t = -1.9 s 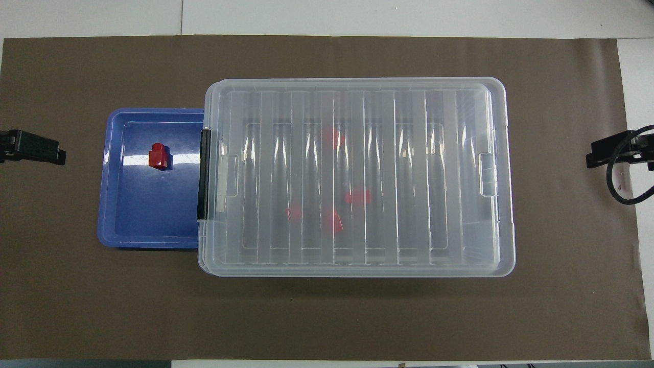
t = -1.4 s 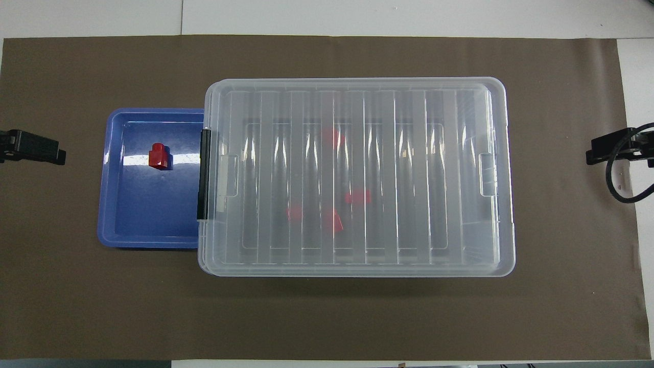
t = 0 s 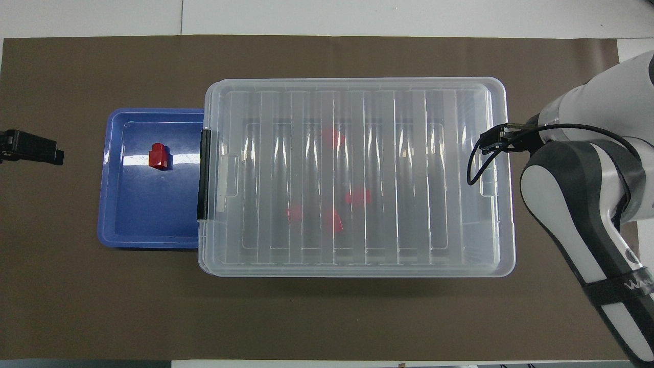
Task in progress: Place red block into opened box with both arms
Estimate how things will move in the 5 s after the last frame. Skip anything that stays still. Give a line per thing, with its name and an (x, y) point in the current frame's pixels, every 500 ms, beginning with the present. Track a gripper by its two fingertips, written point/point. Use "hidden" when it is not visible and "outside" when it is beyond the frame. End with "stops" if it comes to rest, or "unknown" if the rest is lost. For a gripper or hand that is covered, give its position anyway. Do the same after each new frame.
red block: (158, 156) (158, 156) (158, 156) (158, 156) (158, 156) (157, 154) (141, 148) (136, 145) (193, 154) (254, 156) (271, 160)
clear ribbed plastic lid: (357, 176) (357, 176) (372, 176) (390, 177) (407, 178) (422, 178) (436, 178) (448, 178) (455, 178) stops
robot's left gripper: (54, 156)/outside (92, 157)/(42, 155) (147, 161)/(105, 158) (170, 154)/(134, 152) (174, 160)/(140, 159) (165, 155)/(145, 157) (148, 145)/(134, 147) (120, 143)/(103, 144) (199, 154)/(181, 154) (261, 152)/(245, 153) (272, 155)/(258, 155)
robot's right gripper: (530, 153)/(487, 148) (539, 159)/(496, 154) (550, 159)/(507, 155) (573, 158)/(531, 157) (590, 157)/(547, 159) (600, 158)/(558, 160) (620, 160)/(577, 164) (630, 161)/(588, 166) (636, 160)/(593, 165) (642, 149)/(597, 154) (620, 163)/(568, 163)

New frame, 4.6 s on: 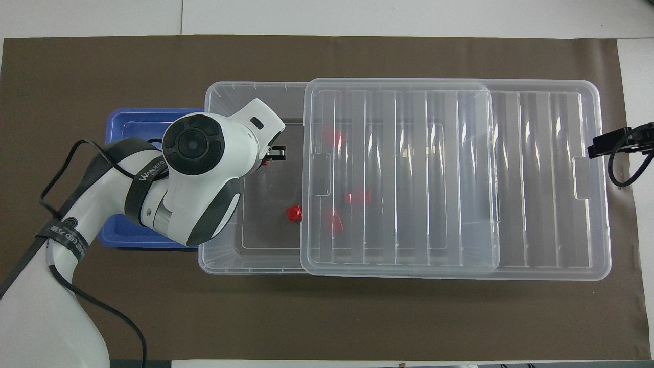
clear ribbed plastic lid: (455, 178) (455, 178) (455, 178) (454, 178) (453, 178) (453, 178) (453, 178) (453, 178) (449, 177) (436, 177) (409, 176)
robot's left gripper: (265, 151)/(250, 151) (275, 157)/(262, 158) (277, 162)/(263, 162) (282, 159)/(245, 159) (266, 162)/(224, 163) (219, 157)/(172, 159) (148, 150)/(98, 150) (97, 142)/(45, 141) (98, 146)/(46, 144) stops
robot's right gripper: (640, 148)/(593, 152) (620, 166)/(567, 166) (618, 159)/(565, 159) (622, 160)/(569, 159) (644, 167)/(591, 166) (641, 163)/(588, 163) outside/(640, 163) (624, 167)/(623, 167) (606, 166)/(606, 166) (585, 163)/(585, 163) (558, 160)/(557, 160)

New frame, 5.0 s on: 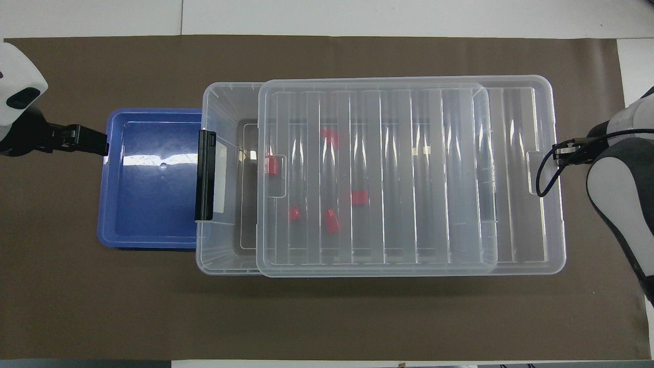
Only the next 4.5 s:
clear ribbed plastic lid: (410, 176) (392, 176) (375, 176) (367, 176) (362, 176) stops
robot's left gripper: (100, 147)/(48, 145) (100, 147)/(48, 145) (94, 147)/(40, 145) (87, 152)/(33, 151) (82, 154)/(28, 153) stops
robot's right gripper: (558, 160)/(558, 160) (540, 160)/(540, 160) (525, 161)/(525, 161) (520, 161)/(520, 161) (513, 161)/(513, 161) (540, 161)/(540, 161) (603, 178)/(581, 175) (642, 173)/(588, 168) (637, 166)/(582, 164) (637, 162)/(582, 159)

